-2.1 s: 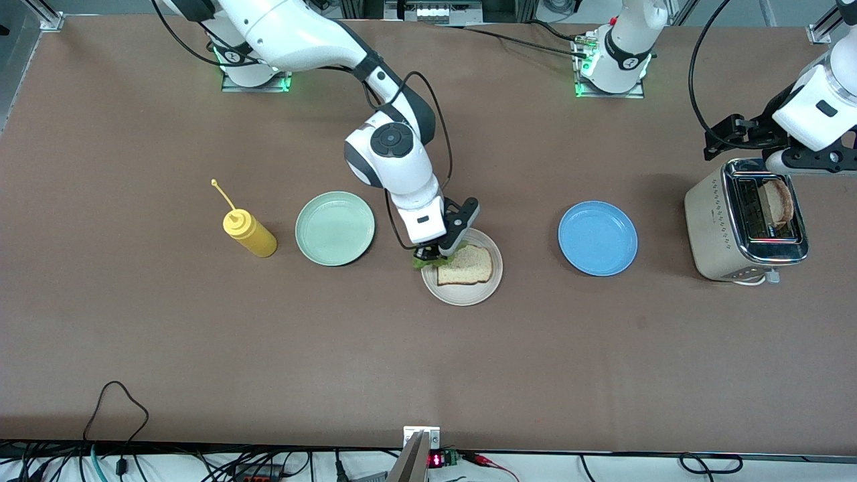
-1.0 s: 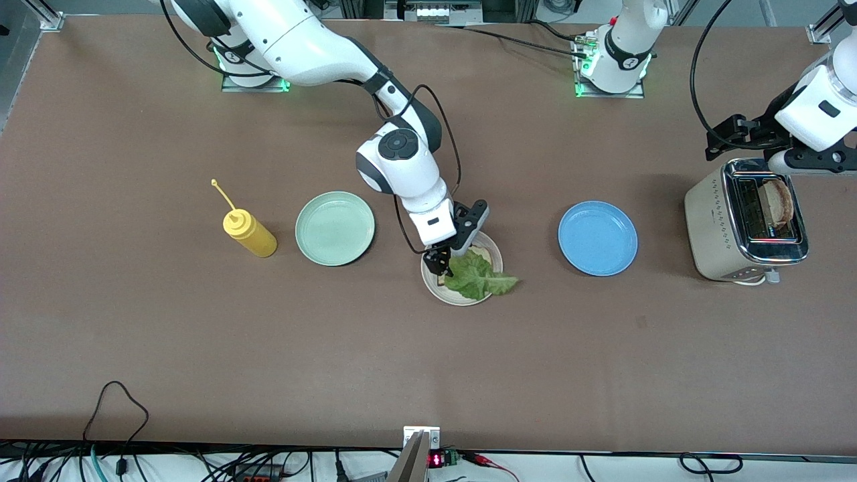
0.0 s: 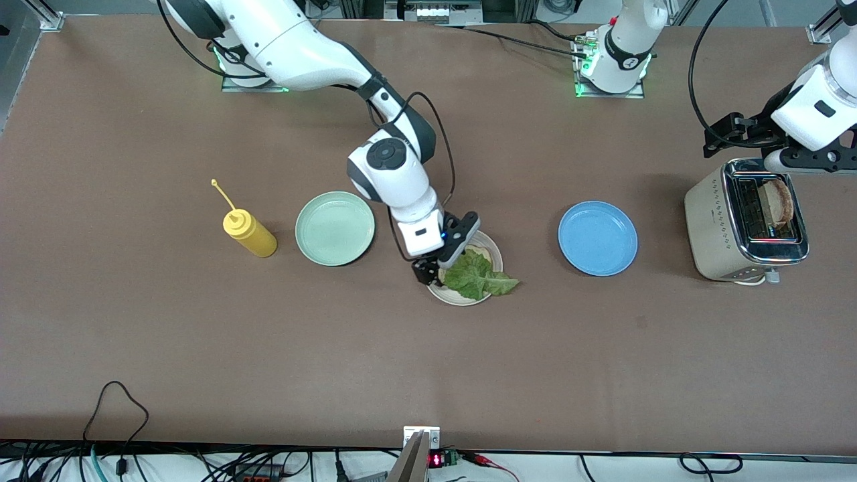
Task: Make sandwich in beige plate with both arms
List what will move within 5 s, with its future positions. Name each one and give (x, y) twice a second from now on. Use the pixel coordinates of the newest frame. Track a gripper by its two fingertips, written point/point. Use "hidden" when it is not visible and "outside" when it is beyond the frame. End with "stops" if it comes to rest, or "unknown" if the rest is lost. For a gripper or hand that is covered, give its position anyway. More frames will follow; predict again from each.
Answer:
toasted bread slice: (774, 205) (774, 205) (774, 205) (774, 205) (774, 205) (774, 205) (774, 205) (774, 205) (774, 205) (779, 201) (790, 191)
robot's left gripper: (707, 153)/(760, 155) (709, 149)/(762, 150) (714, 157)/(765, 156) (717, 179)/(769, 178) (769, 205)/(826, 205) (788, 213)/(840, 214) (769, 202)/(816, 204) (765, 198)/(801, 199) (773, 198)/(780, 199) (780, 192)/(786, 192) (800, 174)/(807, 175)
robot's right gripper: (440, 284)/(461, 255) (379, 296)/(410, 266) (283, 298)/(324, 271) (193, 253)/(242, 241) (94, 199)/(146, 196) (83, 152)/(135, 154) (72, 148)/(127, 148) (64, 143)/(121, 142) (55, 137)/(112, 137) stops

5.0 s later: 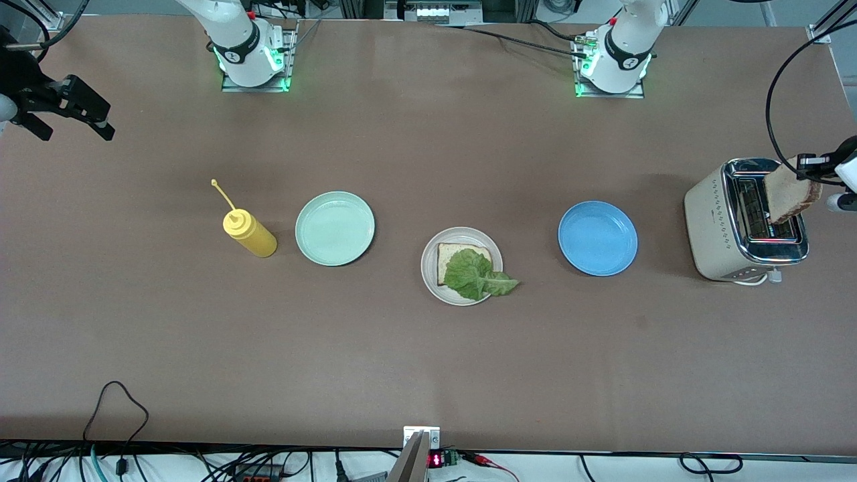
toasted bread slice: (791, 191) (730, 193) (618, 207) (522, 233) (482, 259) (470, 260) stops
robot's left gripper: (800, 175)/(807, 175) (741, 174)/(747, 175) (630, 203)/(634, 204) (532, 228)/(534, 229) (500, 251)/(502, 252) (486, 251)/(487, 253) (480, 253)/(481, 255) (481, 253)/(488, 260) (486, 248)/(501, 261) (503, 241)/(528, 252) (543, 225)/(578, 237)

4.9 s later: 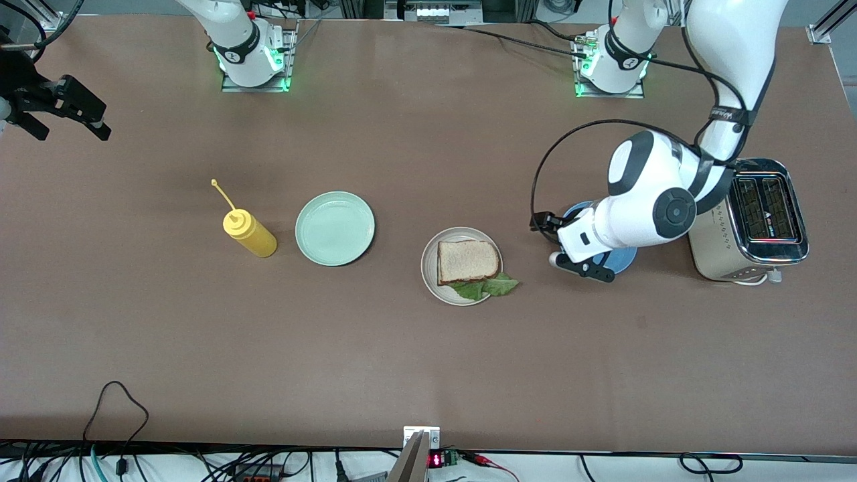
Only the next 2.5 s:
robot's left gripper: (535, 227)/(569, 239) (593, 220)/(633, 231) (639, 207)/(686, 217) (698, 189)/(753, 192) (703, 176)/(757, 178) (701, 169)/(755, 171)
robot's right gripper: (48, 136)/(105, 136) (49, 135)/(106, 136) (56, 150)/(112, 151) (56, 159)/(113, 160) stops

